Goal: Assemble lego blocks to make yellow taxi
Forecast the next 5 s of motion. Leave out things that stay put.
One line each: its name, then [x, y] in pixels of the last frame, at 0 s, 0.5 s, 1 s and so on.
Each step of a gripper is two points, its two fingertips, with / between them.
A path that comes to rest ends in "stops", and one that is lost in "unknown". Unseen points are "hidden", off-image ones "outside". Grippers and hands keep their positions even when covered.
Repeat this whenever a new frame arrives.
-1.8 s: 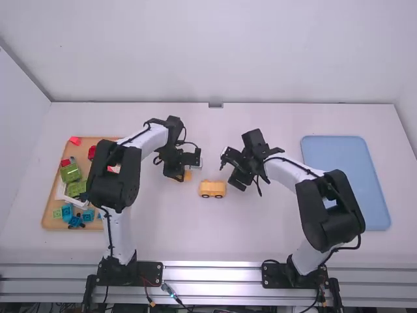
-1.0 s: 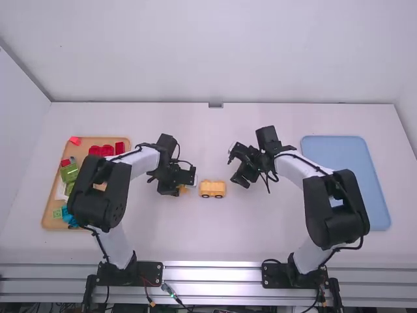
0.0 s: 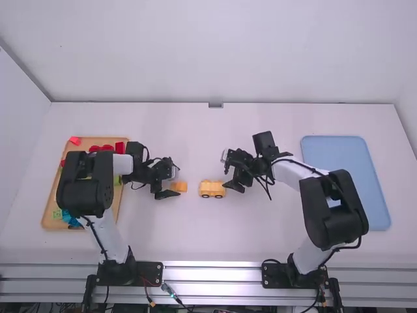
yellow lego roof block: [179, 186] [179, 186] [179, 185] [179, 184] [185, 181] [192, 178] [199, 175] [205, 179] [210, 182] [212, 185] [213, 187]
robot's left gripper: [180, 170]/[180, 194] [179, 175]/[179, 192] [179, 177]/[179, 191] [179, 181]/[179, 188] [178, 175]/[178, 181] [189, 169]/[188, 176] [199, 173]/[197, 179] [205, 176]/[203, 182] [212, 181]/[211, 188] [213, 180]/[212, 187] [211, 184]/[211, 191]
robot's right gripper: [223, 185]/[228, 161] [222, 187]/[226, 163] [222, 187]/[226, 163] [222, 187]/[226, 163] [221, 184]/[225, 160] [219, 185]/[223, 162] [214, 199]/[215, 174] [211, 200]/[213, 180] stops

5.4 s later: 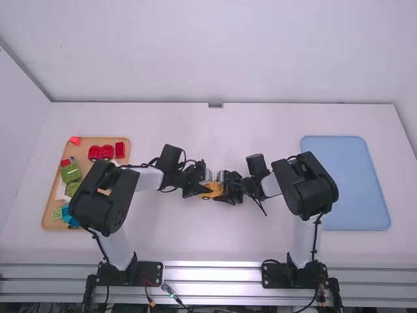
yellow lego car base with wheels: [212, 190] [212, 191] [213, 191] [213, 191] [214, 191] [214, 191] [214, 191] [214, 191] [213, 191] [213, 190] [223, 176]
yellow lego roof block: [213, 187] [212, 188] [214, 188] [215, 188] [216, 188] [216, 188] [216, 188] [216, 188] [214, 188] [214, 187] [225, 172]
robot's left gripper: [212, 184]/[212, 190] [211, 185]/[211, 192] [213, 185]/[213, 192] [212, 186]/[212, 193] [213, 186]/[213, 193] [213, 185]/[213, 193] [214, 185]/[214, 192] [214, 185]/[214, 193] [214, 184]/[213, 196] [209, 178]/[209, 195] [187, 157]/[190, 182]

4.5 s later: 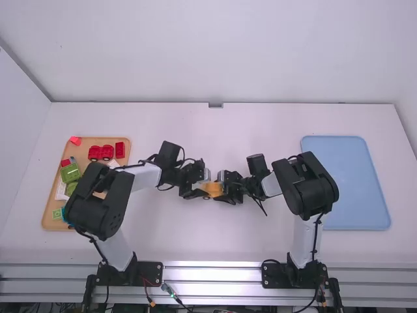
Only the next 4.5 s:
yellow lego car base with wheels: [213, 190] [223, 176] [233, 161] [310, 153] [329, 169] [328, 176] hidden hidden hidden [328, 177]
yellow lego roof block: [214, 187] [225, 172] [235, 157] [313, 151] [332, 167] [331, 174] hidden hidden hidden [331, 175]
robot's left gripper: [209, 178]/[209, 195] [187, 157]/[190, 182] [168, 146]/[175, 171] [163, 138]/[172, 163] [155, 132]/[170, 151] [153, 135]/[173, 146] [170, 121]/[193, 136] [133, 133]/[154, 137] [131, 160]/[143, 161] [138, 184]/[140, 184]
robot's right gripper: [214, 198]/[215, 183] [214, 197]/[215, 183] [220, 177]/[225, 164] [304, 152]/[319, 147] [323, 173]/[340, 174] [312, 165]/[339, 165] [284, 141]/[313, 134] [289, 138]/[313, 136] [296, 153]/[309, 153] [296, 176]/[298, 176]

